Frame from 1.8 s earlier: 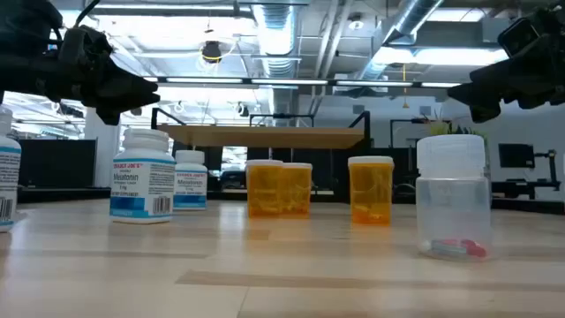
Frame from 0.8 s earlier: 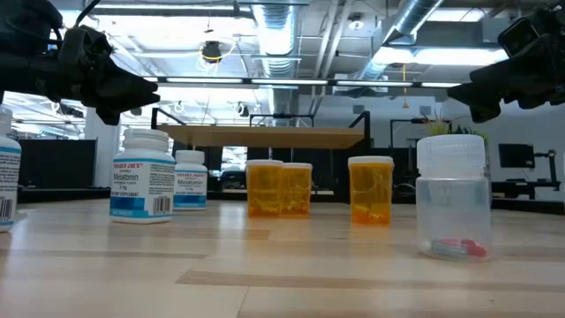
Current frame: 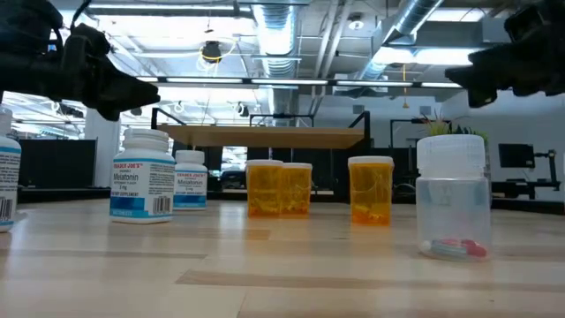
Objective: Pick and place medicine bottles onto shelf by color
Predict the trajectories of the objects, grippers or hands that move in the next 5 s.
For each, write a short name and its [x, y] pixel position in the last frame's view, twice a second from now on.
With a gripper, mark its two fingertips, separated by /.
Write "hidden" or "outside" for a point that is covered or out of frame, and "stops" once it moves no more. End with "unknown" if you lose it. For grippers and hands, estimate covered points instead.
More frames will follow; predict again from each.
small white bottle: hidden hidden hidden hidden hidden hidden hidden hidden hidden [345, 81] [327, 88]
robot's left gripper: [159, 101]/[157, 94] [160, 101]/[157, 94] [161, 87]/[159, 77] [159, 79]/[150, 63] [162, 85]/[155, 66] [161, 91]/[155, 74] [161, 94]/[156, 77] [161, 98]/[157, 82] stops
robot's right gripper: [462, 60]/[441, 76] [441, 28]/[432, 46] [445, 51]/[441, 66] [440, 105]/[434, 112] [430, 107]/[426, 121] [469, 133]/[440, 142] [484, 187]/[452, 186] [480, 192]/[452, 191] [465, 188]/[450, 188] [404, 116]/[391, 119] [313, 64]/[314, 62]

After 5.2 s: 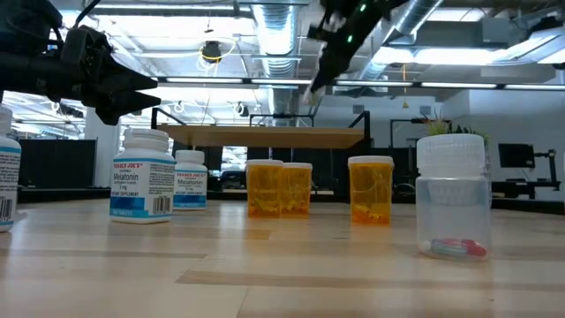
small white bottle: [314, 92] [323, 113] [322, 121] stops
robot's right gripper: [310, 92]/[311, 90] [323, 111]/[323, 113] [322, 118]/[323, 120] [318, 115]/[319, 117] [334, 65]/[334, 73] outside/[372, 14] outside/[459, 14] [563, 30]/[524, 56] outside/[541, 117] outside outside/[557, 171]

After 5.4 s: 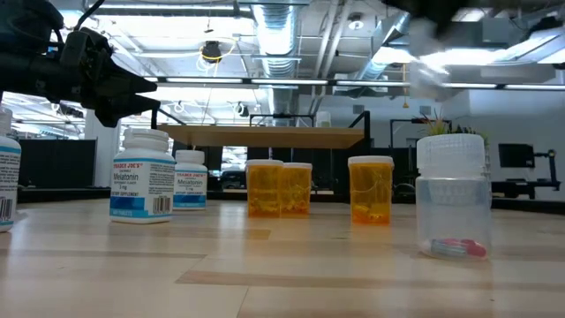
clear bottle with white cap: [429, 60] [375, 87] [330, 111] [327, 115] stops
robot's right gripper: [429, 45]/[414, 53] [334, 71]/[332, 71] [333, 105]/[333, 106] [328, 103]/[328, 104] [327, 104]/[328, 106] [325, 105]/[326, 107] [332, 67]/[335, 73] [362, 43]/[358, 60] outside/[401, 19] outside/[407, 32] [433, 58]/[408, 89]

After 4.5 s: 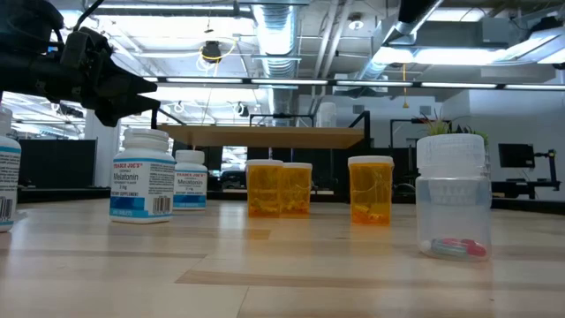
clear bottle with colorful pills: [453, 197] [453, 197] [453, 197] [441, 197] [423, 196] [380, 140] [319, 76] [322, 82] [328, 97] [329, 109] [328, 115]
robot's right gripper: outside/[408, 28] [431, 53]/[408, 85] [478, 133]/[437, 153] [455, 154]/[426, 169] [438, 154]/[420, 165] [400, 109]/[387, 124] [320, 52]/[318, 57] [330, 73]/[330, 76] [330, 85]/[332, 89] [327, 97]/[329, 99] [329, 100]/[332, 102]

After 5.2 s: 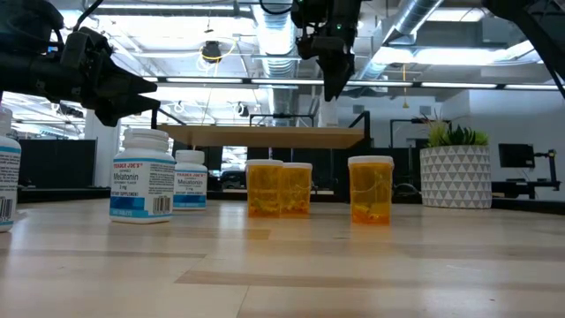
white and blue melatonin bottle: [189, 180] [189, 180] [189, 180] [189, 180] [189, 180] [189, 180] [189, 180] [189, 180] [189, 180] [194, 159] [207, 108]
robot's left gripper: [160, 105]/[156, 90] [160, 105]/[156, 90] [160, 104]/[156, 90] [160, 104]/[157, 91] [161, 75]/[153, 56] [158, 76]/[155, 59] [179, 106]/[174, 99] [188, 136]/[182, 131] [190, 164]/[187, 163] [195, 176]/[193, 177] [213, 115]/[210, 112]
robot's right gripper: [329, 100]/[332, 102] [328, 100]/[334, 103] [328, 68]/[334, 74] [342, 14]/[336, 26] outside [395, 17]/[388, 34] [382, 40]/[371, 59] [384, 69]/[377, 85] stops

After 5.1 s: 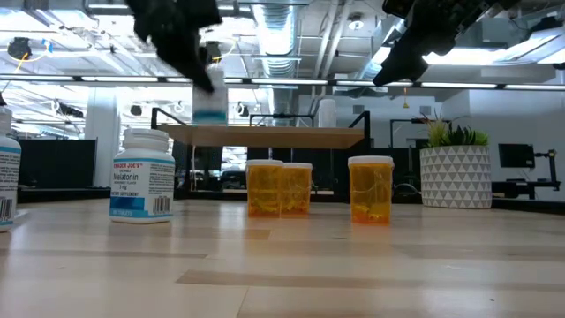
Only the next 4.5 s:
white and blue melatonin bottle: [209, 97] [215, 64] [215, 104] [212, 108] [210, 110] [211, 116] stops
robot's left gripper: [218, 93]/[213, 89] [218, 63]/[217, 63] [218, 102]/[216, 101] [217, 105]/[213, 105] [215, 107]/[212, 106] [216, 119]/[213, 118] [230, 96]/[228, 96] [200, 76]/[192, 57] [133, 10]/outside [99, 26]/outside
robot's right gripper: [382, 67]/[375, 83] [385, 65]/[377, 81] [387, 62]/[378, 80] [386, 62]/[378, 80] [386, 62]/[378, 80] [387, 62]/[378, 80] [387, 63]/[379, 81] [387, 63]/[379, 81] [394, 54]/[387, 78] [416, 33]/[403, 64]

